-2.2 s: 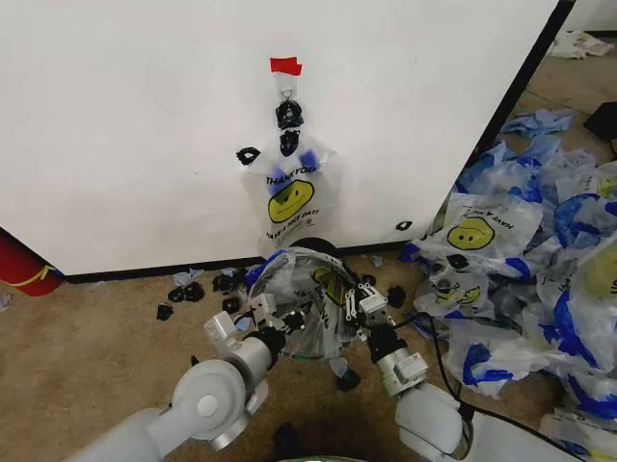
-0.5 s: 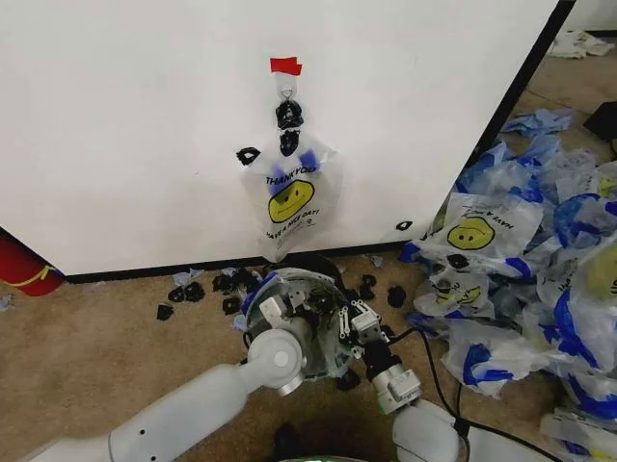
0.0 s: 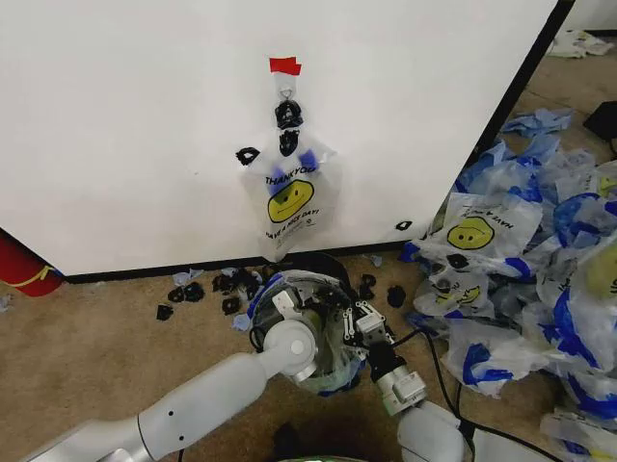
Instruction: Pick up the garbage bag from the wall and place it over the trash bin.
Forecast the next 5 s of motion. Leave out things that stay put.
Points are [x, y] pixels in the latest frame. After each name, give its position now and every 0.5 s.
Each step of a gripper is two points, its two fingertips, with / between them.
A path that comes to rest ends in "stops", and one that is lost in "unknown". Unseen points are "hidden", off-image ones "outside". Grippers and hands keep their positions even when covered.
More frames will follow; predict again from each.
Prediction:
translucent smiley garbage bag with blue trim: [306, 328] [304, 312] [304, 313] [305, 314] [305, 315] [305, 318] [304, 322] [303, 324] stops
round black trash bin: [305, 315] [306, 300] [306, 301] [306, 302] [306, 303] [306, 305] [305, 308] [304, 310] stops
robot's left gripper: [336, 291]/[336, 291] [335, 304]/[335, 304] [343, 305]/[343, 305] [346, 302]/[346, 302] [344, 297]/[345, 297] [327, 291]/[327, 291] [324, 280]/[324, 280] [328, 289]/[328, 289] [323, 291]/[323, 291] [323, 288]/[323, 288] [323, 278]/[323, 278]
robot's right gripper: [340, 286]/[340, 286] [343, 270]/[343, 270] [343, 270]/[343, 270] [341, 275]/[341, 275] [344, 273]/[344, 274] [342, 275]/[342, 275] [340, 280]/[340, 280] [341, 278]/[341, 278] [341, 280]/[341, 280] stops

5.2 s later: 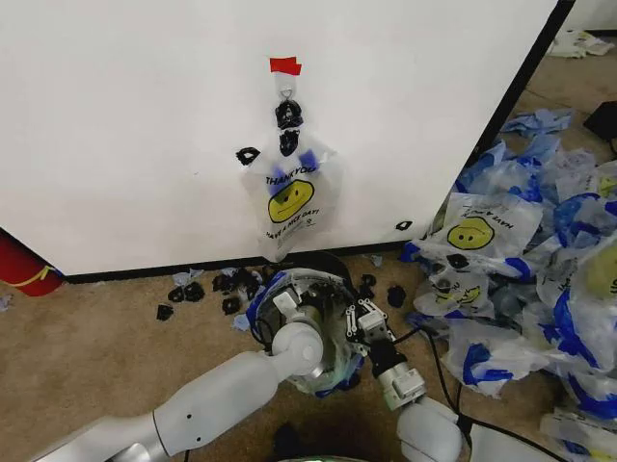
translucent smiley garbage bag with blue trim: [306, 329] [309, 324] [314, 319] [322, 318] [323, 318] [304, 322] [290, 330] [279, 338] [280, 331] [281, 328] [289, 320]
round black trash bin: [307, 314] [310, 311] [315, 308] [324, 306] [324, 305] [306, 306] [293, 312] [281, 319] [284, 314] [286, 312] [294, 303]
robot's left gripper: [325, 277]/[325, 277] [328, 287]/[328, 287] [331, 292]/[331, 292] [310, 288]/[310, 288] [282, 279]/[282, 278] [243, 267]/[243, 267] [236, 263]/[236, 263] [236, 266]/[236, 266] [238, 272]/[238, 272] [232, 274]/[247, 269] [223, 300]/[255, 287]
robot's right gripper: [344, 283]/[344, 283] [347, 277]/[347, 277] [353, 276]/[353, 276] [360, 276]/[360, 276] [362, 276]/[361, 276] [352, 284]/[352, 284] [325, 297]/[325, 296] [326, 307]/[326, 307] [327, 307]/[327, 307] [328, 306]/[327, 306] [334, 298]/[334, 298]

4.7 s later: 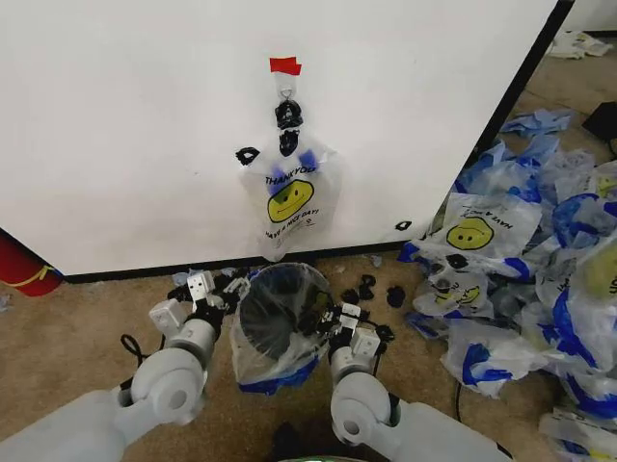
translucent smiley garbage bag with blue trim: [281, 328] [294, 315] [305, 299] [313, 286] [316, 280] [314, 280] [311, 280] [314, 282] [313, 284] [317, 283] [307, 301]
round black trash bin: [286, 311] [299, 299] [310, 285] [319, 274] [322, 269] [319, 267] [316, 267] [319, 270] [319, 273] [323, 271] [313, 288]
robot's left gripper: [226, 279]/[250, 270] [229, 313]/[261, 299] [242, 320]/[271, 304] [258, 319]/[280, 304] [265, 316]/[278, 307] [270, 318]/[283, 309] [275, 319]/[287, 310] [260, 313]/[274, 304] [244, 309]/[259, 301] [241, 320]/[257, 312] [223, 298]/[241, 288]
robot's right gripper: [330, 302]/[330, 302] [339, 293]/[339, 293] [356, 278]/[356, 278] [363, 270]/[363, 270] [365, 266]/[365, 265] [362, 265]/[362, 265] [359, 267]/[359, 267] [362, 267]/[362, 267] [364, 271]/[364, 271] [369, 269]/[369, 269] [362, 278]/[362, 278]

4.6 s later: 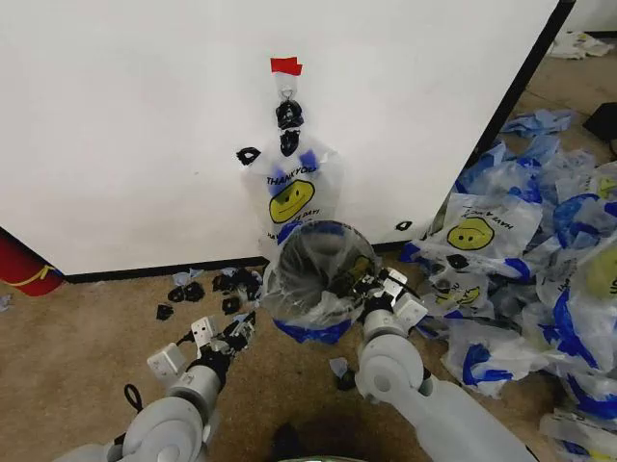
translucent smiley garbage bag with blue trim: [318, 282] [304, 306] [290, 330] [284, 341] [284, 338] [284, 336] [287, 339] [292, 342] [291, 342] [288, 339] [287, 338]
round black trash bin: [324, 270] [310, 293] [297, 315] [291, 326] [291, 327] [291, 325] [293, 327] [298, 329] [297, 330] [294, 327] [292, 326]
robot's left gripper: [240, 322]/[256, 314] [219, 291]/[238, 281] [217, 285]/[236, 275] [218, 287]/[237, 277] [219, 289]/[238, 280] [220, 291]/[238, 281] [221, 295]/[240, 286] stops
robot's right gripper: [370, 268]/[370, 268] [357, 283]/[357, 282] [340, 310]/[340, 310] [335, 318]/[335, 318] [344, 320]/[328, 314] [359, 324]/[325, 313] [371, 330]/[337, 318] stops

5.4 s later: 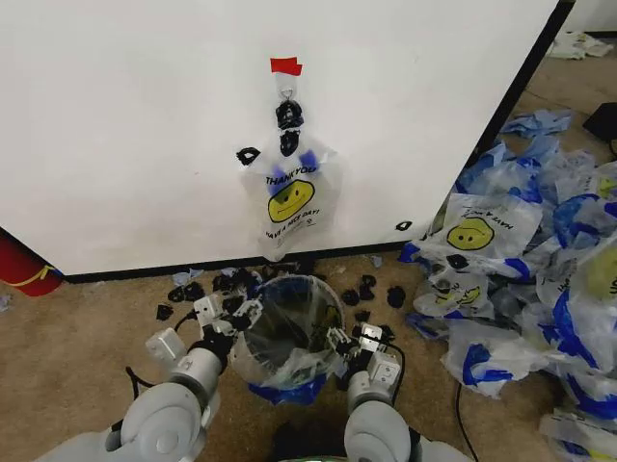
robot's left gripper: [245, 298]/[265, 289] [268, 298]/[277, 294] [296, 301]/[296, 301] [315, 298]/[315, 297] [284, 269]/[284, 269] [243, 240]/[257, 239] [185, 238]/[222, 235] [125, 240]/[172, 235] [102, 238]/[148, 229] stops
robot's right gripper: [367, 326]/[337, 317] [358, 324]/[327, 316] [355, 325]/[326, 317] [355, 324]/[326, 317] [352, 311]/[321, 304] [388, 246]/[354, 240] [522, 202]/[477, 195] [581, 229]/[525, 218] [570, 257]/[509, 247] [522, 264]/[470, 256] [509, 267]/[459, 259]

